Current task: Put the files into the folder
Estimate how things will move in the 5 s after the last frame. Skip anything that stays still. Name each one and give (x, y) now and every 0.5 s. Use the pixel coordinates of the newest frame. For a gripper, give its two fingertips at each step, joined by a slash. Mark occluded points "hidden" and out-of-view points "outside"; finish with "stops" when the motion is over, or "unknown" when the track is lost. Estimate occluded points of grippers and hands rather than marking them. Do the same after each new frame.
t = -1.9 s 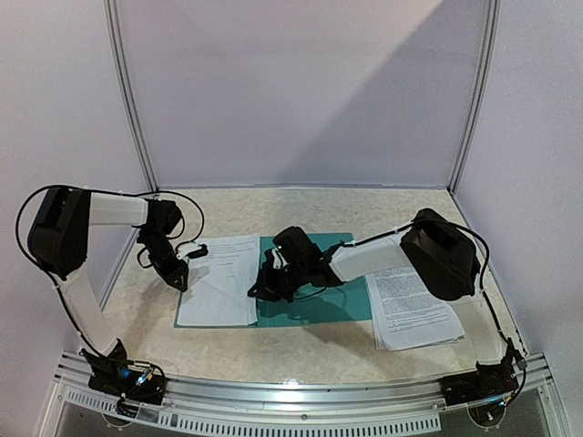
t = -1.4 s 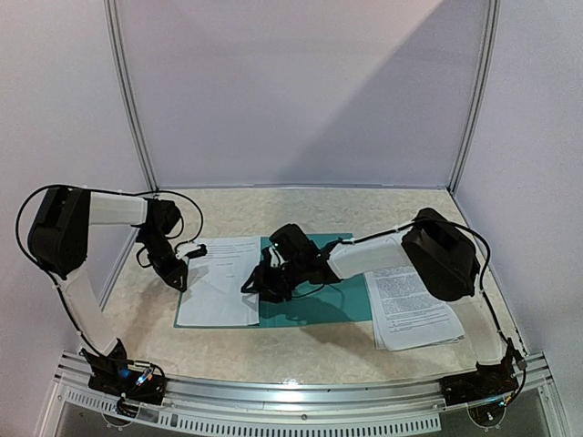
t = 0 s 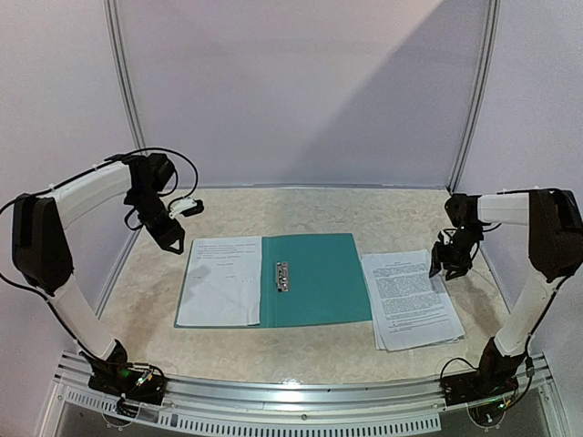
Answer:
densely printed sheet: (412, 299) (404, 300) (399, 302) (400, 302) (400, 302) (396, 303) (391, 305) (388, 305) (386, 303) (375, 290) (344, 255)
robot's left gripper: (173, 242)/(182, 253) (173, 243)/(182, 253) (173, 243)/(182, 254) (178, 245)/(186, 256) (309, 257)/(307, 277) (366, 300)/(362, 317) (368, 299)/(365, 315) (368, 296)/(364, 313) (369, 295)/(366, 311) (363, 275)/(359, 298) (254, 144)/(256, 183)
robot's right gripper: (430, 274)/(445, 277) (426, 274)/(434, 276) (416, 276)/(423, 279) (419, 273)/(429, 277) (419, 274)/(429, 278) (415, 275)/(424, 281) (413, 278)/(417, 281) (410, 280)/(414, 284) (409, 282)/(411, 284) (410, 267)/(410, 267) (375, 210)/(375, 210)

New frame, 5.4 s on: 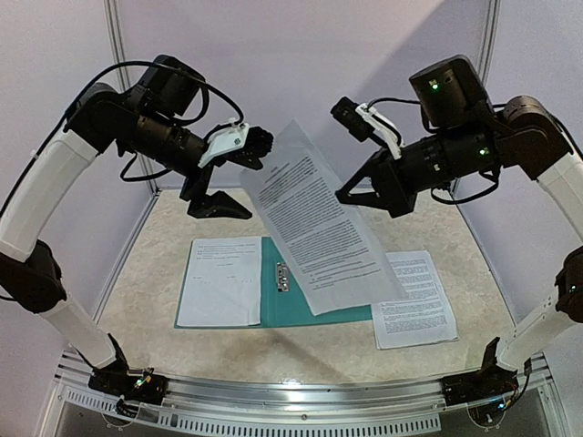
densely printed sheet: (320, 226) (312, 236) (309, 231) (302, 223) (304, 211) (281, 221) (256, 236) (258, 242) (271, 253) (269, 257) (243, 269)
robot's left gripper: (260, 169)/(250, 216) (253, 150)/(247, 200) (260, 192)/(260, 192) (258, 199)/(258, 199) (251, 167)/(244, 220) (137, 215)/(149, 250) (144, 291)/(152, 319) (157, 304)/(163, 331) (157, 304)/(164, 330) stops
robot's right gripper: (339, 197)/(339, 197) (329, 206)/(329, 206) (332, 210)/(332, 210) (321, 227)/(335, 205) (322, 211)/(322, 211) (285, 200)/(285, 200) (264, 236)/(264, 236) (264, 241)/(264, 241) (280, 252)/(280, 252) (277, 254)/(277, 254) (252, 268)/(252, 268)

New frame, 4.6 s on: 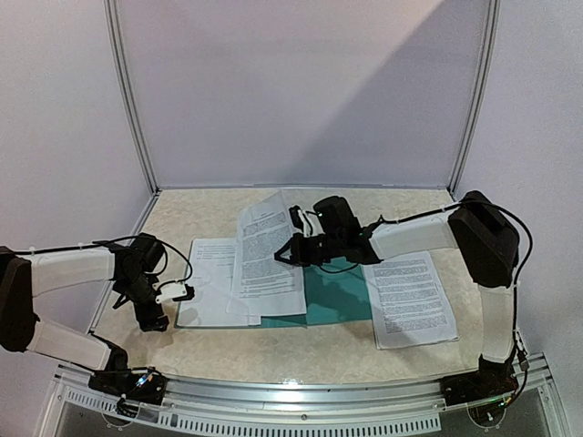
densely printed sheet: (268, 258) (240, 270) (238, 277) (235, 281) (230, 279) (224, 278) (223, 283) (222, 284) (222, 288) stops
robot's left gripper: (158, 304)/(165, 330) (162, 304)/(168, 329) (162, 304)/(168, 329) (162, 304)/(168, 329) (163, 303)/(170, 328) (164, 302)/(170, 328) (164, 302)/(170, 328) (165, 303)/(171, 329) (169, 306)/(173, 332) stops
robot's right gripper: (274, 258)/(274, 258) (249, 268)/(249, 268) (237, 277)/(237, 277) (246, 276)/(247, 276) (238, 257)/(238, 257) (232, 272)/(232, 272) (231, 280)/(231, 280) (237, 280)/(247, 285) (251, 300)/(253, 301) (241, 299)/(241, 299) (247, 304)/(249, 305)

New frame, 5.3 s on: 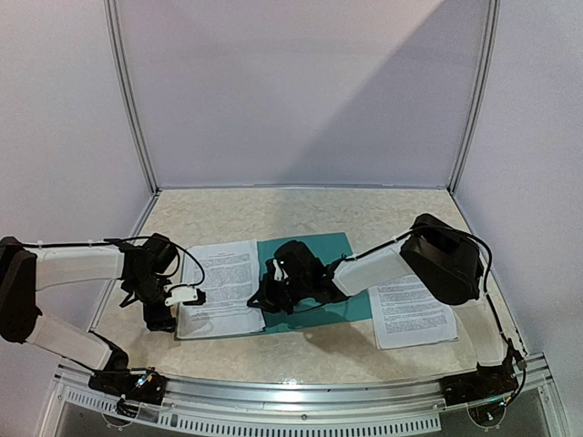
densely printed sheet: (220, 290) (218, 284) (218, 279) (220, 275) (223, 278) (225, 280) (225, 279) (224, 280) (223, 281) (225, 286) (222, 282)
robot's left gripper: (170, 307)/(173, 332) (170, 307)/(173, 332) (170, 307)/(172, 332) (170, 307)/(172, 332) (170, 308)/(172, 332) (170, 308)/(172, 333) (169, 304)/(172, 328) (165, 275)/(171, 295) (166, 267)/(173, 286) stops
robot's right gripper: (247, 306)/(247, 306) (241, 304)/(241, 304) (244, 299)/(244, 299) (245, 291)/(245, 291) (236, 295)/(236, 295) (242, 298)/(242, 298) (241, 296)/(247, 299) (249, 274)/(252, 276) (246, 279)/(246, 279) (246, 285)/(246, 285) (243, 277)/(243, 277)

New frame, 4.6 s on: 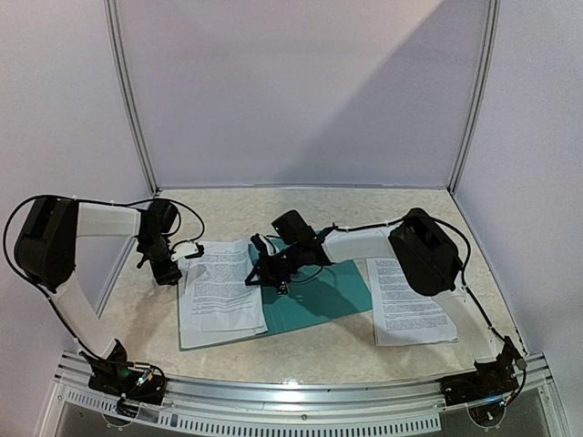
densely printed sheet: (226, 287) (221, 280) (220, 283) (218, 285) (217, 288) (218, 290) (219, 293) (220, 296) (222, 299) stops
robot's left gripper: (167, 264)/(174, 284) (168, 264)/(174, 283) (168, 264)/(175, 283) (168, 264)/(175, 283) (161, 258)/(170, 275) (161, 257)/(170, 274) (161, 257)/(170, 274) (161, 257)/(170, 274) (158, 254)/(168, 270) (170, 251)/(180, 260) (181, 259)/(188, 263)
robot's right gripper: (246, 284)/(246, 284) (243, 276)/(243, 276) (236, 284)/(236, 284) (236, 286)/(236, 286) (238, 284)/(238, 284) (240, 287)/(241, 287) (242, 287)/(242, 287) (239, 291)/(239, 291) (240, 298)/(241, 298) (241, 285)/(258, 286) (269, 286)/(286, 279)

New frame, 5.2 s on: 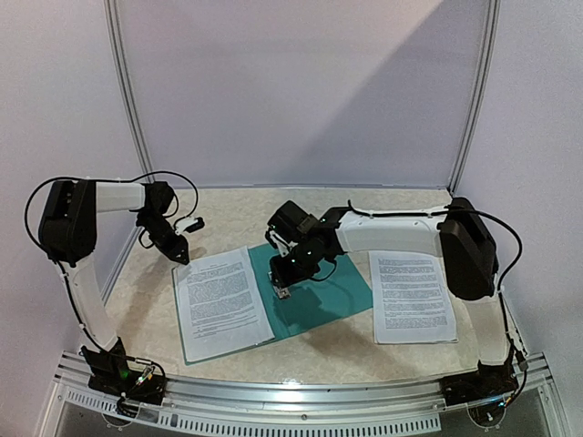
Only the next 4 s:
robot's left gripper: (184, 260)/(188, 263) (181, 262)/(186, 266) (183, 269)/(183, 269) (177, 271)/(177, 271) (181, 274)/(181, 274) (180, 272)/(180, 272) (173, 252)/(178, 260) (163, 261)/(169, 277) (173, 307)/(175, 329)
robot's right gripper: (273, 283)/(285, 279) (271, 284)/(277, 283) (273, 283)/(276, 282) (274, 282)/(276, 281) (273, 281)/(275, 281) (273, 278)/(274, 278) (271, 277)/(275, 276) (262, 273)/(273, 271) (268, 302)/(276, 301)

